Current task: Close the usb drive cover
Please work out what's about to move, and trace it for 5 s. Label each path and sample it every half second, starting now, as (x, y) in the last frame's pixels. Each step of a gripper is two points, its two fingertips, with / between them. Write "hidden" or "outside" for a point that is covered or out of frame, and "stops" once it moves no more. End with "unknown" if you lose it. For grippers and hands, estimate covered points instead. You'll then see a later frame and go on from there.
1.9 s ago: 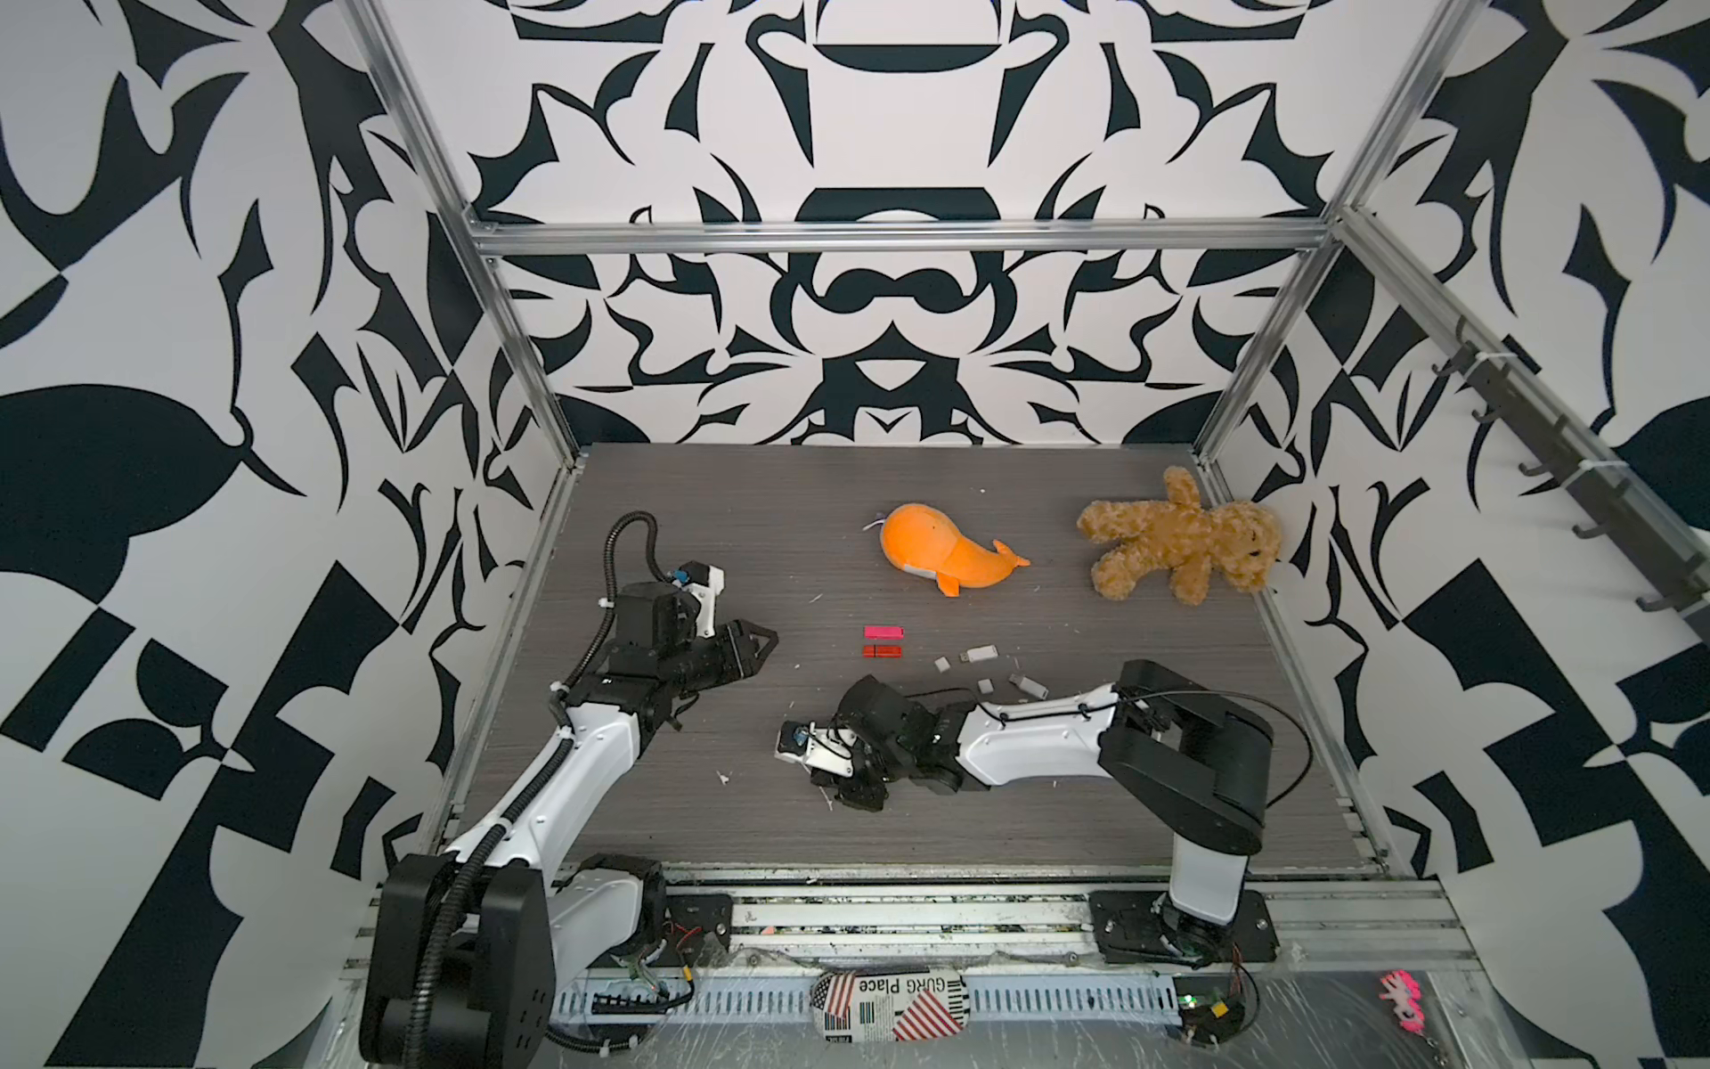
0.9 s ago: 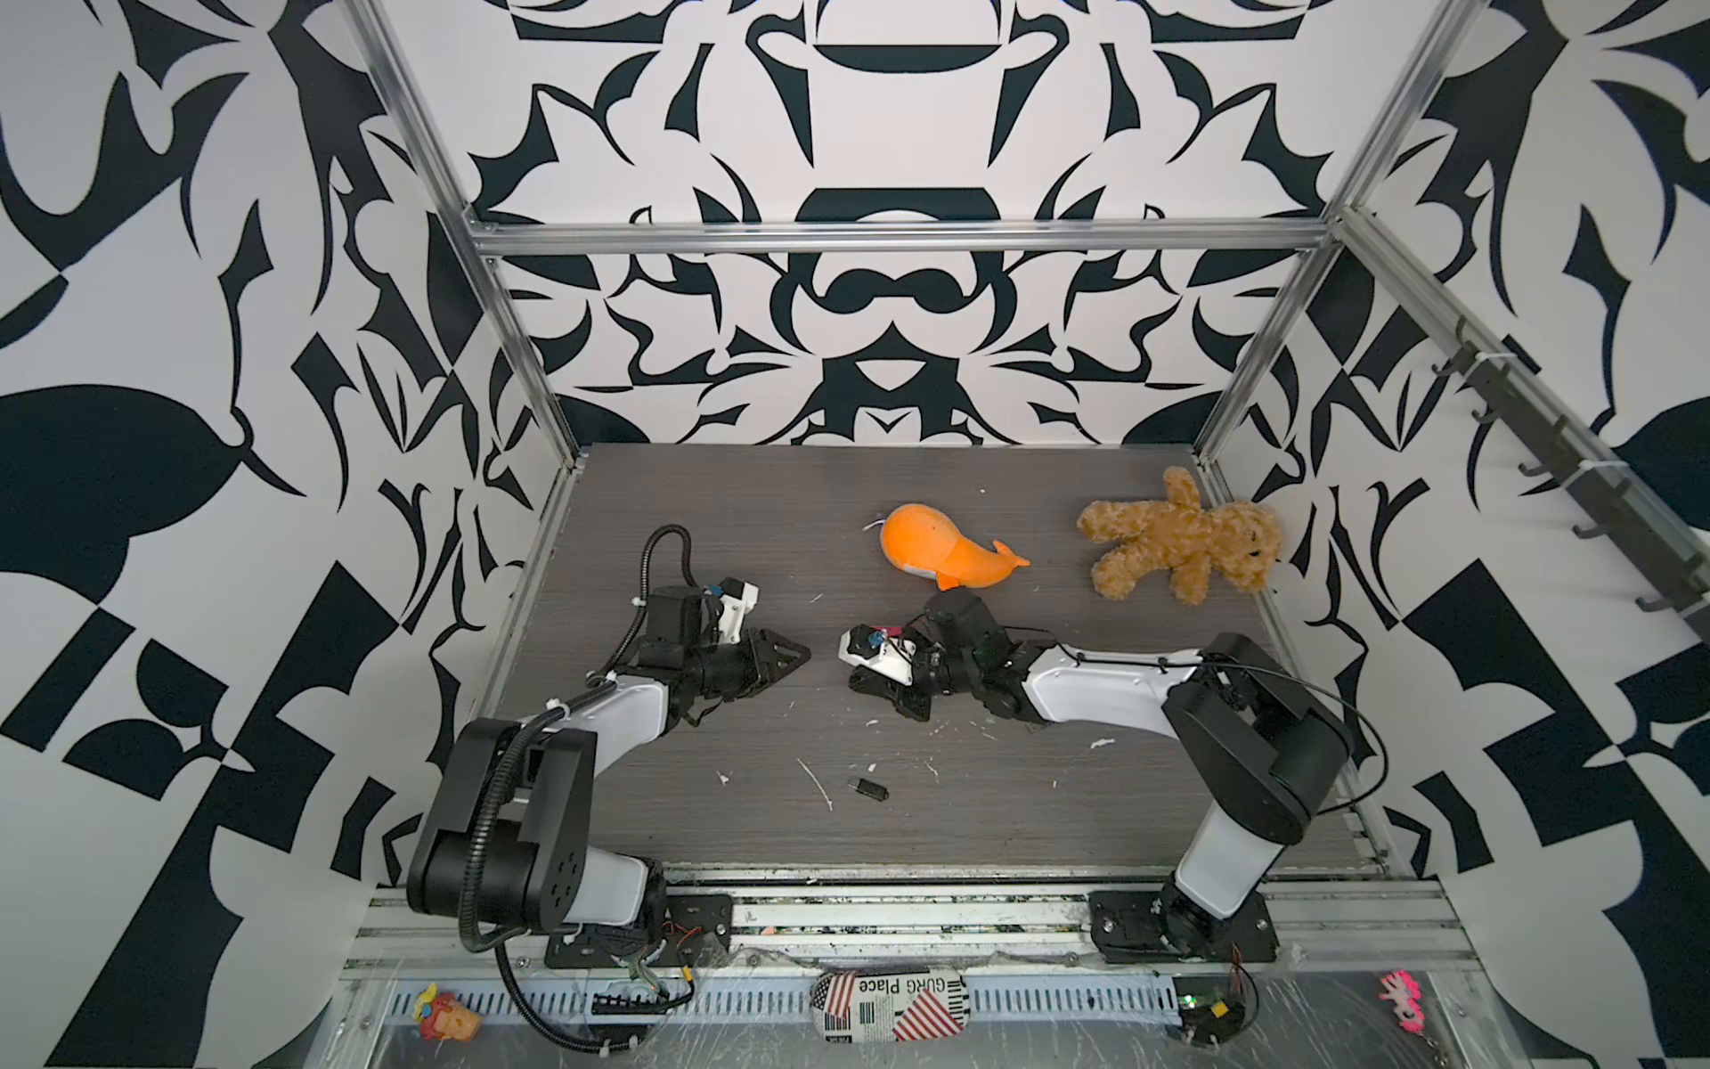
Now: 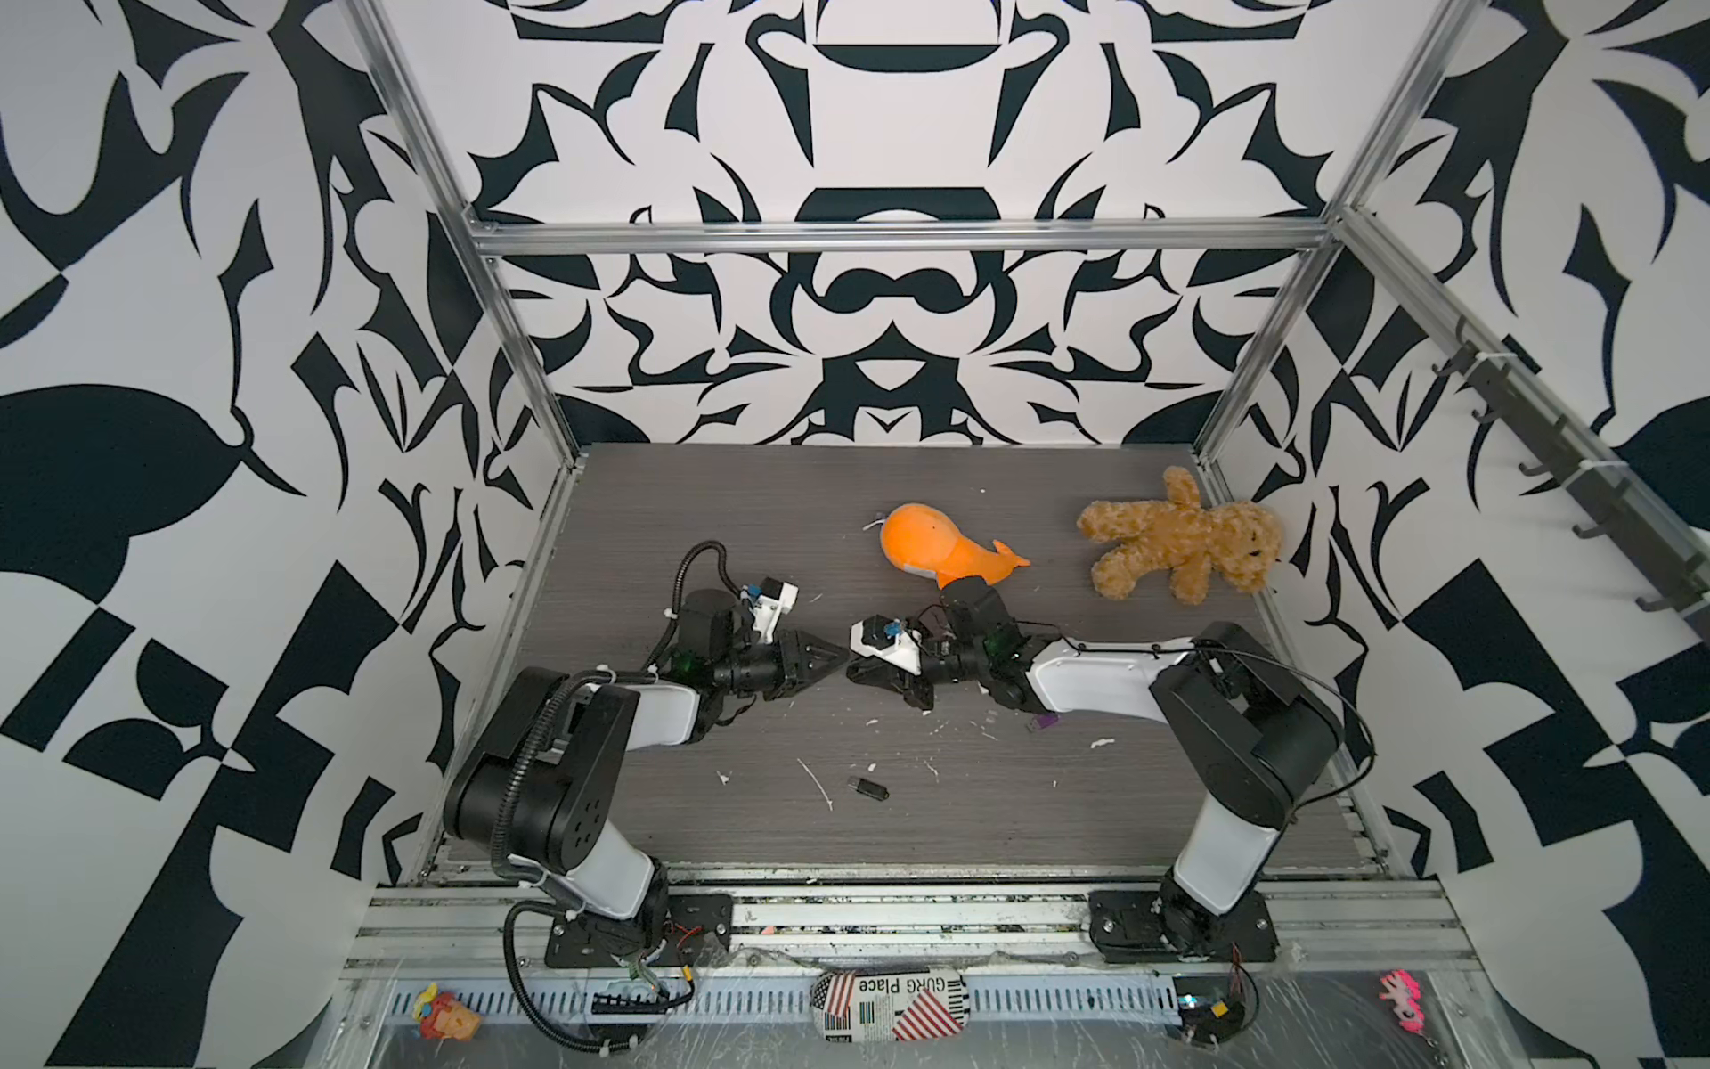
black USB drive: (871, 788) (871, 788) (871, 788) (871, 788) (871, 788) (871, 788) (871, 788) (871, 785) (871, 783) (867, 726) (864, 669)
robot's right gripper: (853, 677)/(854, 667) (851, 672)/(852, 662) (849, 672)/(851, 662) (858, 677)/(861, 649) (881, 734)/(883, 704) (877, 799)/(877, 766) (867, 801)/(868, 768) (868, 791)/(868, 770) (872, 778)/(871, 767) (885, 686)/(887, 676) (868, 666)/(871, 657)

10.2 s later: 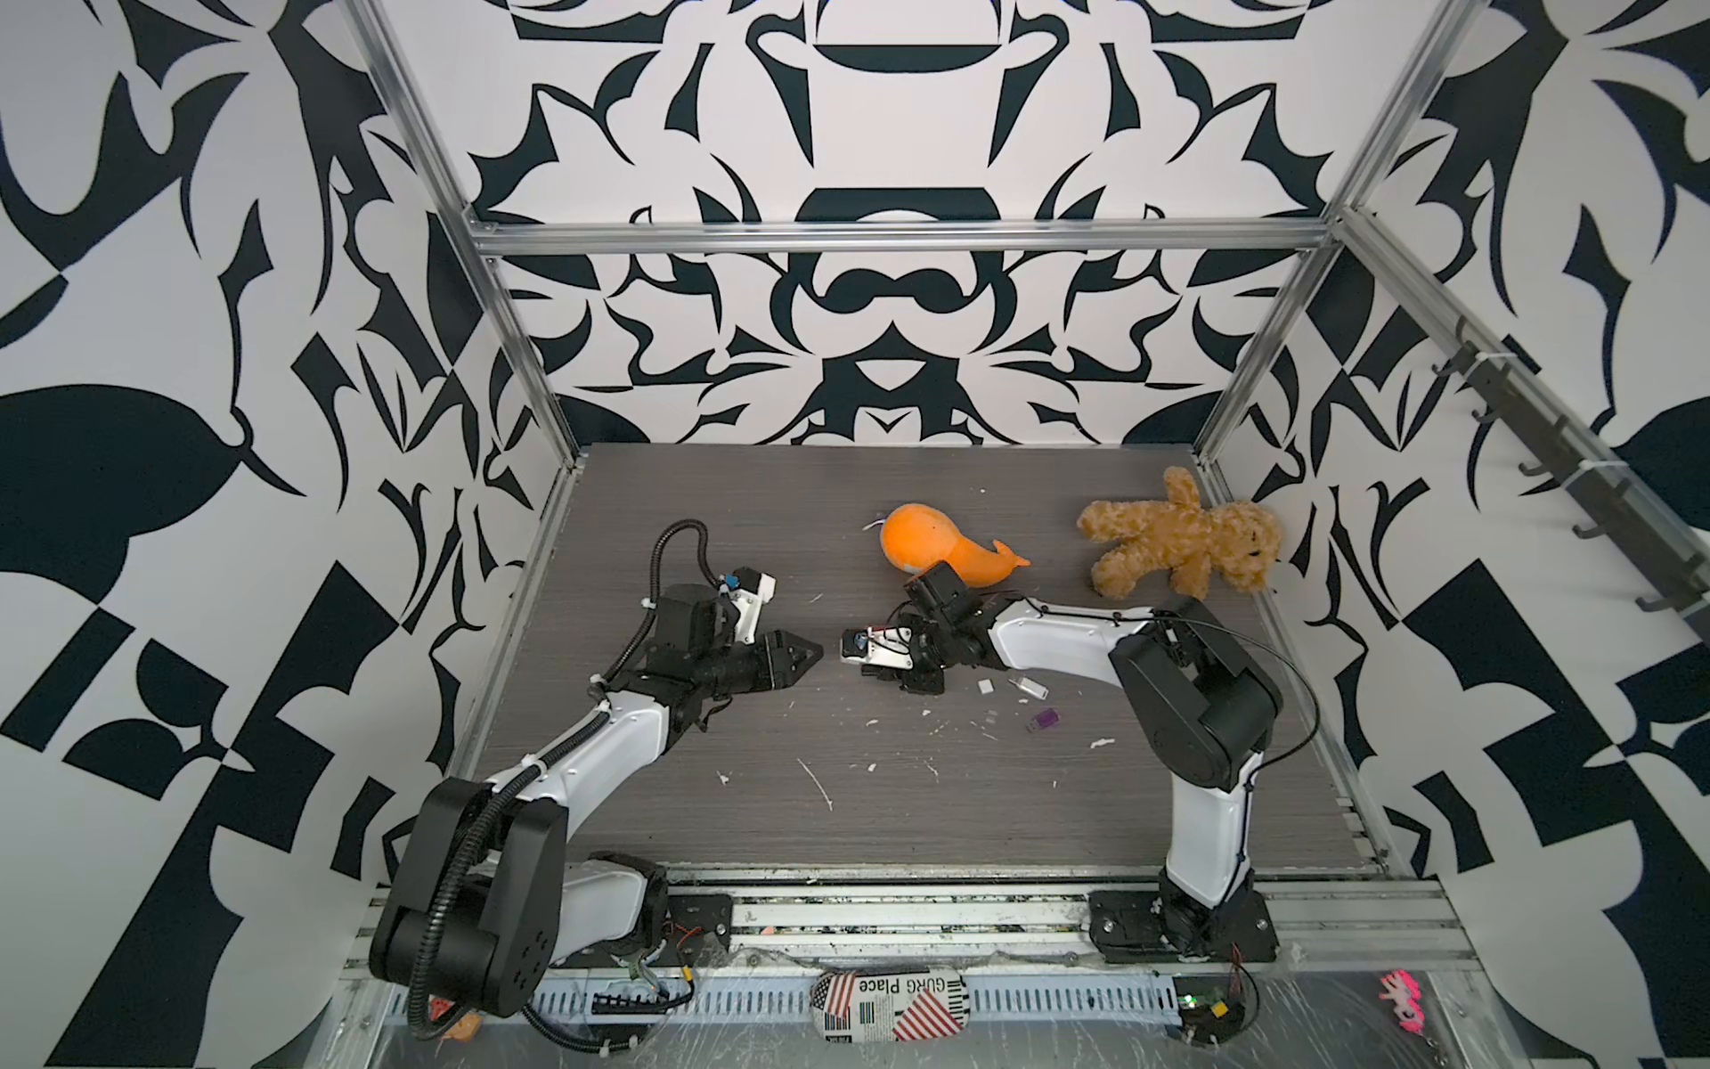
robot's left gripper: (805, 654)/(821, 652) (808, 645)/(823, 643) (813, 649)/(828, 646) (822, 644)/(837, 642) (824, 649)/(838, 647) (825, 651)/(839, 648) (825, 650)/(840, 648) (826, 650)/(840, 647) (827, 650)/(841, 648) (848, 657)/(862, 655) (892, 656)/(905, 653)
robot's right gripper: (879, 677)/(879, 662) (885, 681)/(884, 658) (939, 656)/(937, 630) (951, 673)/(945, 646) (947, 673)/(941, 650) (945, 672)/(940, 655) (946, 676)/(942, 659) (945, 676)/(942, 660) (943, 674)/(941, 665) (935, 665)/(934, 655) (924, 656)/(924, 646)

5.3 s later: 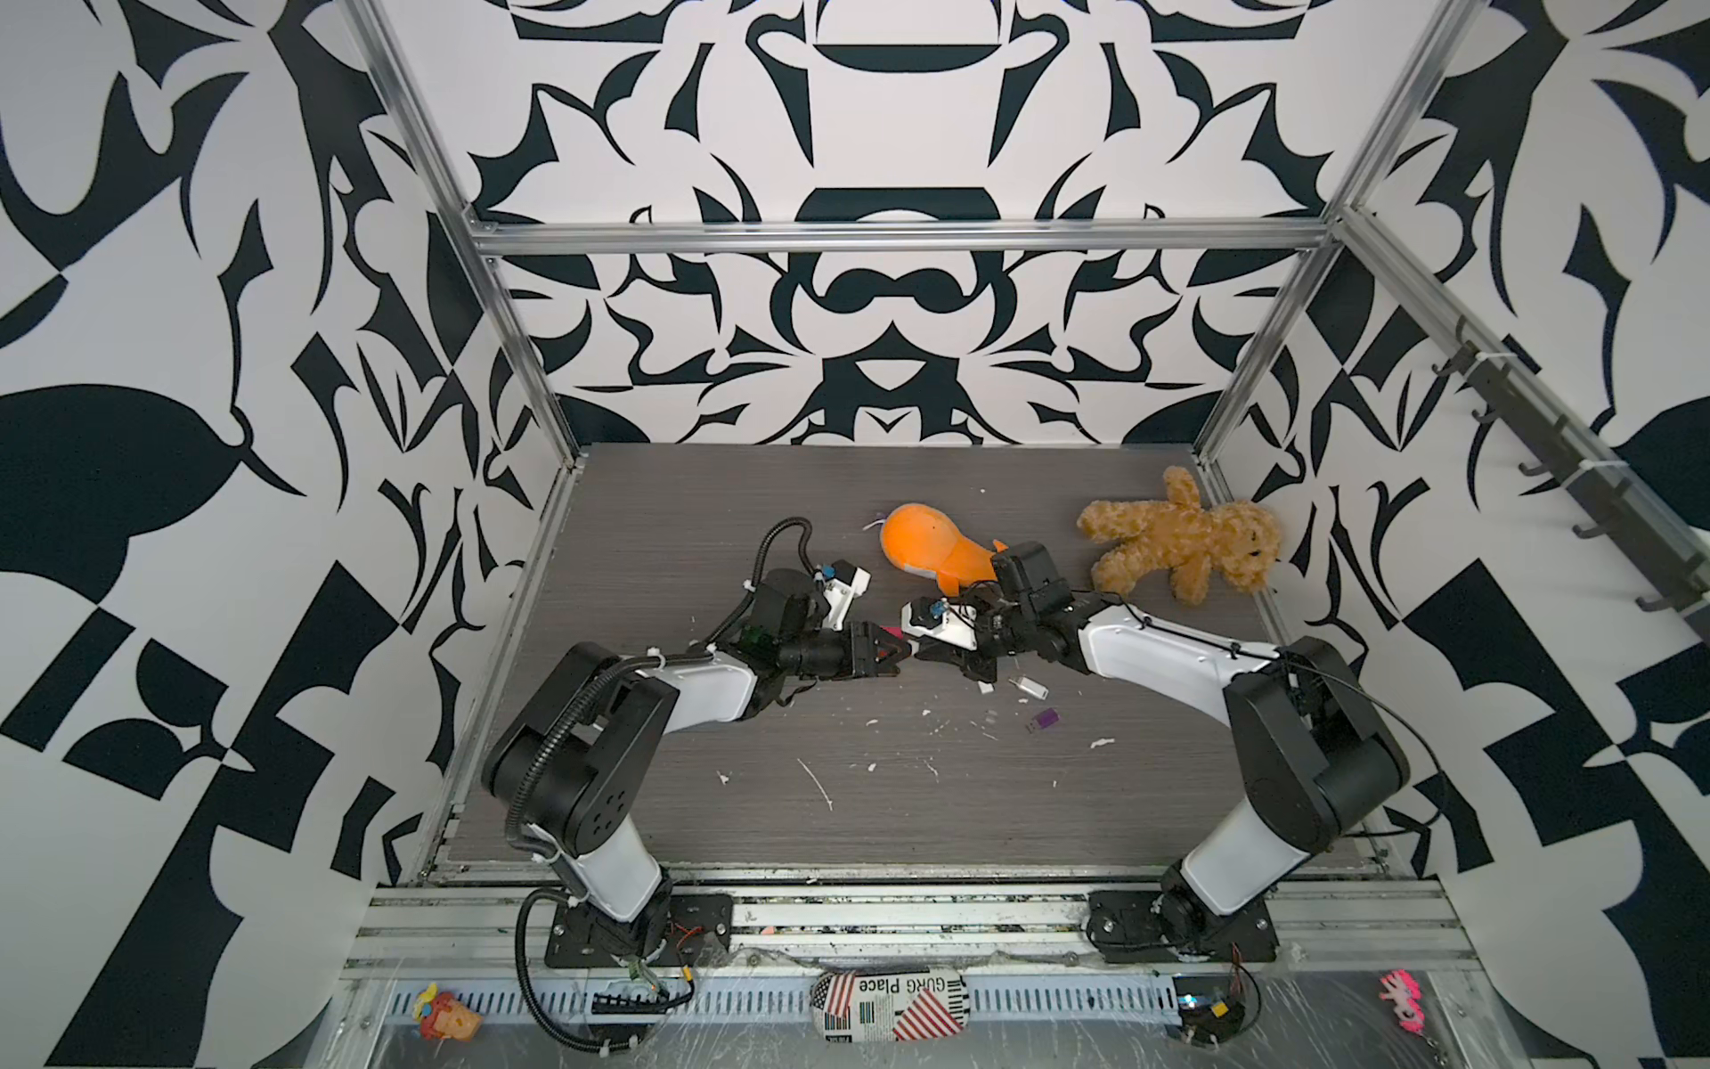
robot's right gripper: (916, 655)/(917, 644) (911, 657)/(911, 646) (909, 659)/(909, 649) (908, 660)/(908, 649) (910, 663)/(911, 639) (959, 639)/(961, 613) (976, 660)/(975, 636) (979, 658)/(978, 637) (984, 662)/(983, 644) (981, 657)/(980, 647) (965, 634)/(966, 624)

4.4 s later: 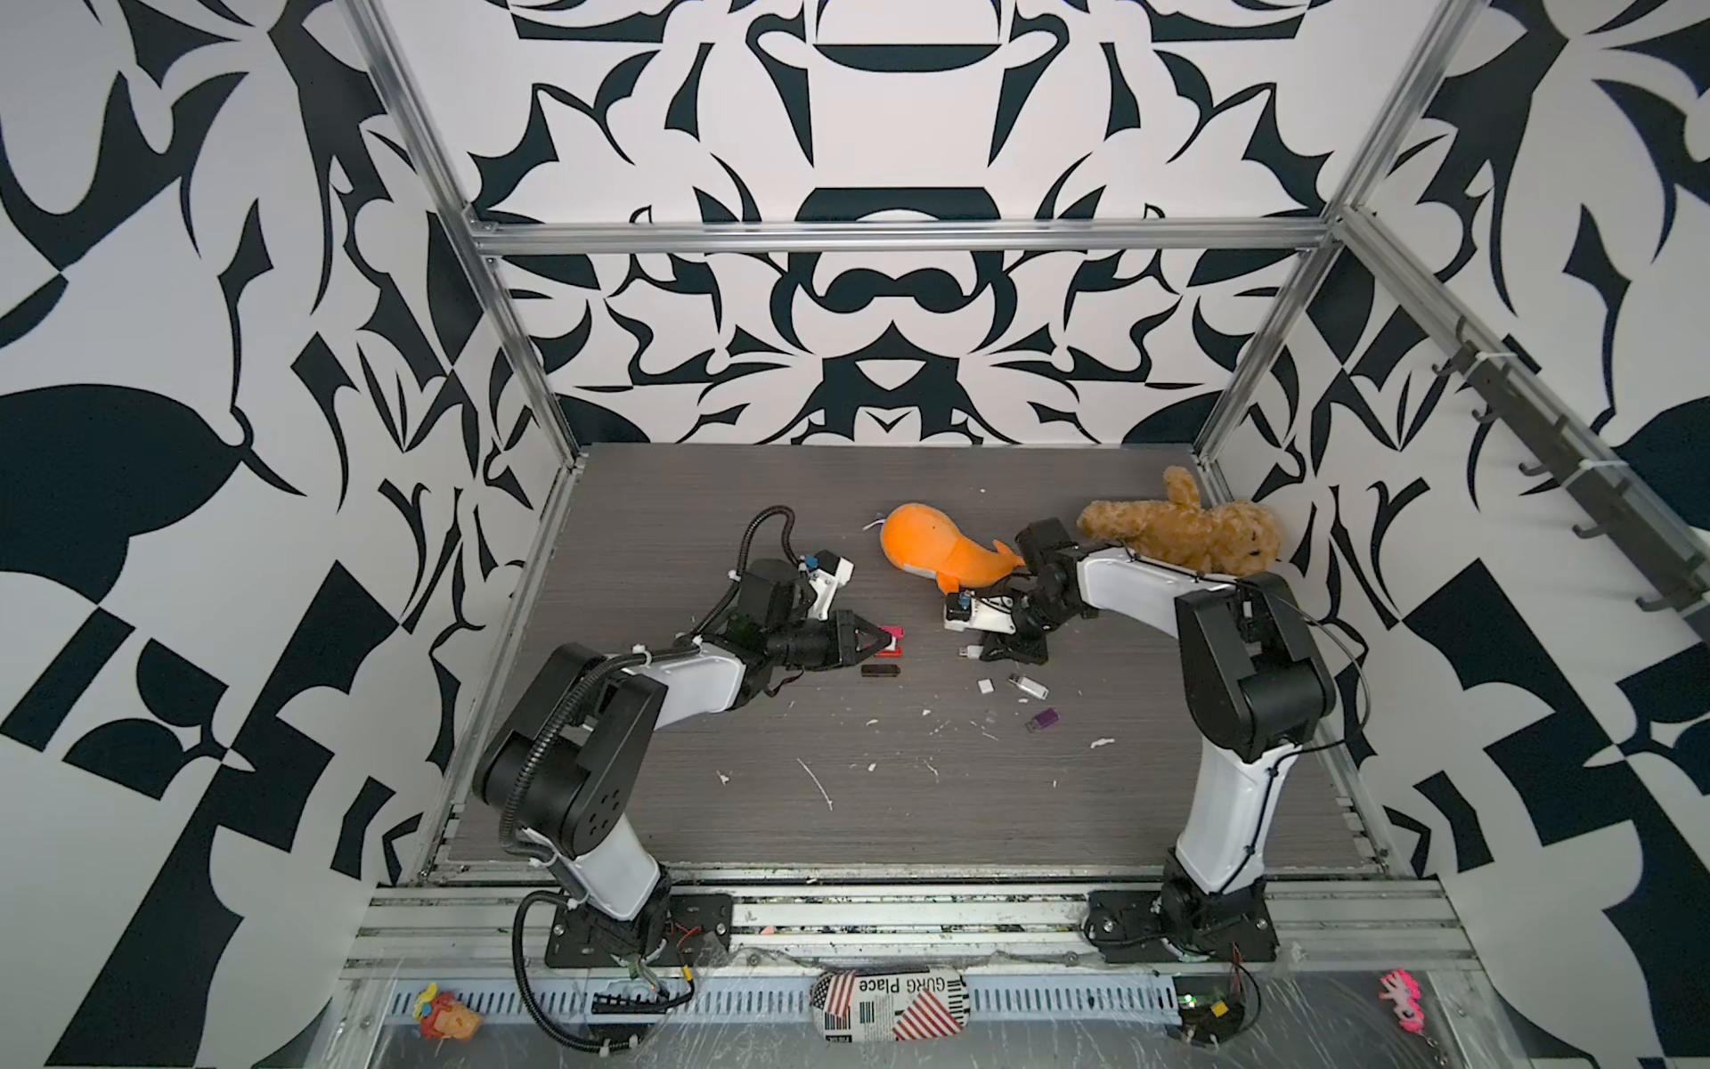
white USB drive: (978, 652) (970, 628) (934, 638) (908, 641) stops
robot's right gripper: (982, 657)/(981, 647) (972, 634)/(973, 624) (925, 652)/(926, 640) (912, 649)/(913, 638) (905, 652)/(906, 641) stops

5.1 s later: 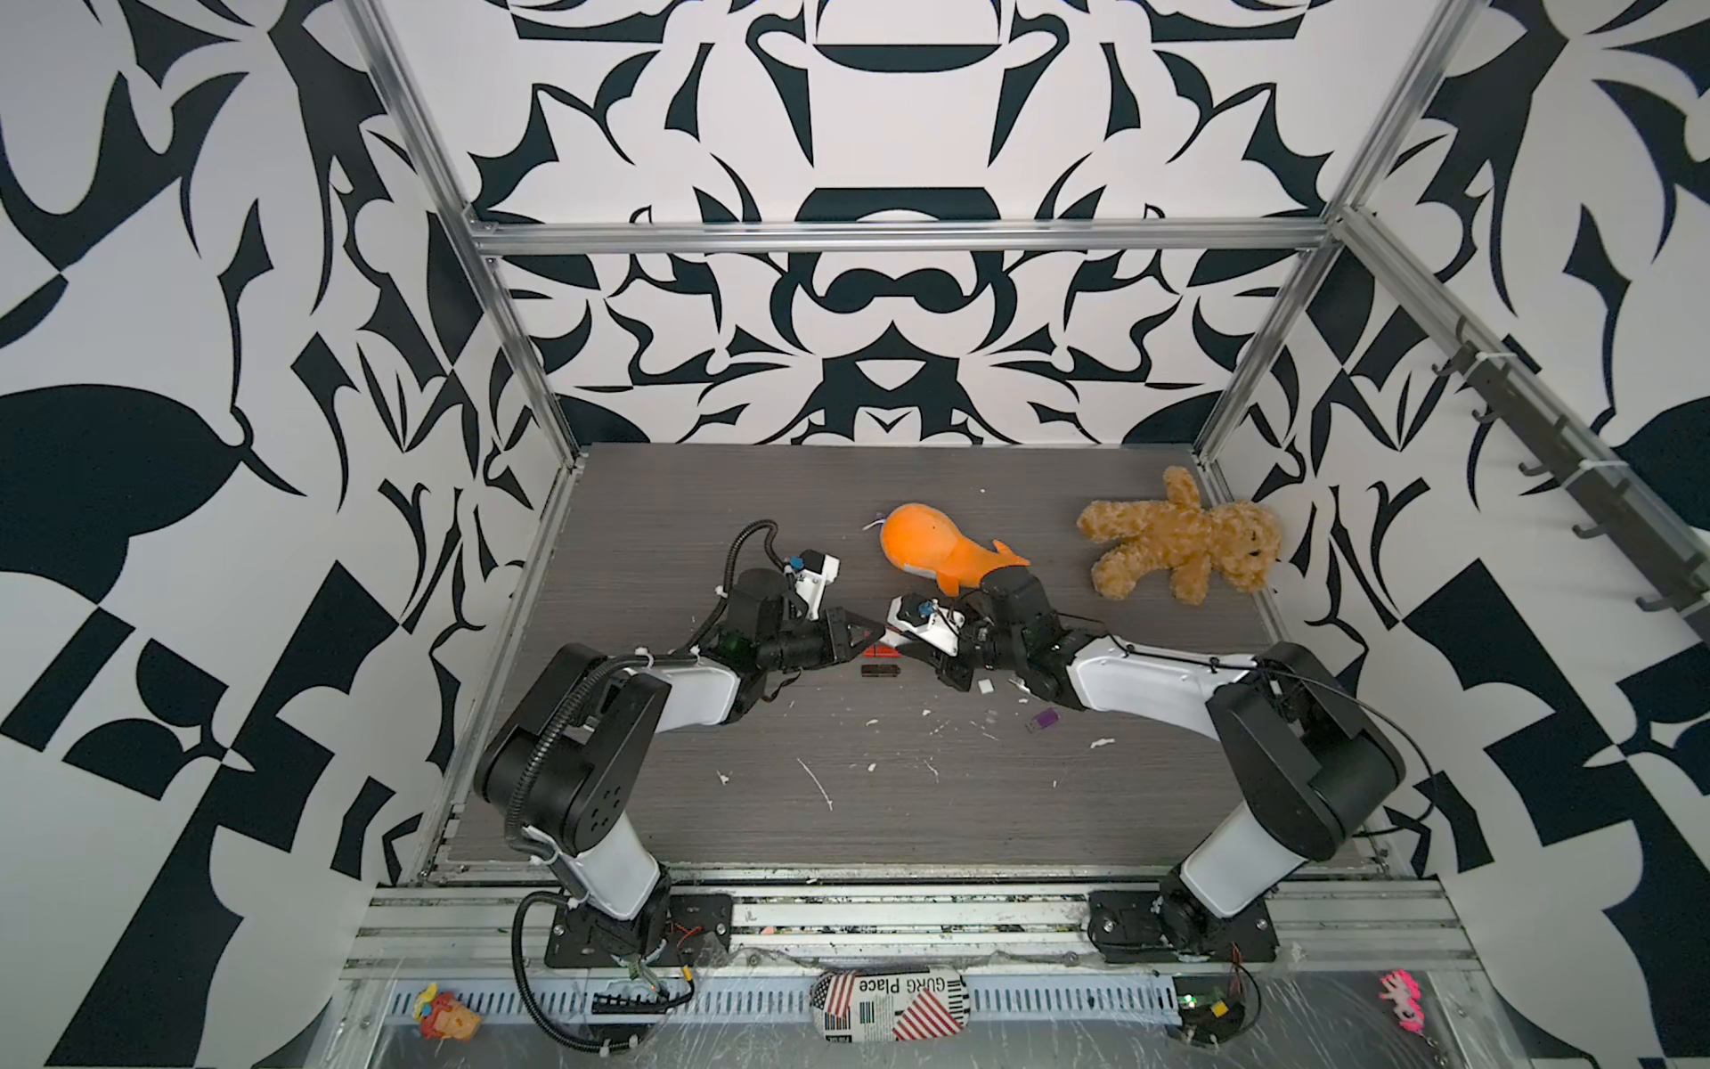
white USB drive: (895, 636) (895, 636) (890, 639) (892, 658) (881, 686) stops
translucent white USB cap: (884, 631) (884, 631) (876, 636) (881, 655) (867, 685) stops
robot's left gripper: (883, 633)/(886, 632) (882, 633)/(885, 632) (881, 642)/(888, 640) (859, 635)/(882, 632) (797, 615)/(824, 613) (795, 620)/(822, 618) (796, 621)/(823, 619) (799, 622)/(824, 620) (853, 617)/(877, 618) (876, 583)/(899, 588) (880, 587)/(902, 592)
robot's right gripper: (896, 647)/(898, 637) (894, 647)/(897, 636) (888, 649)/(890, 638) (901, 668)/(902, 658) (881, 699)/(881, 688) (886, 701)/(886, 691) (884, 701)/(884, 686) (883, 684)/(884, 663) (965, 665)/(970, 645) (991, 677)/(998, 658) (995, 691)/(997, 667)

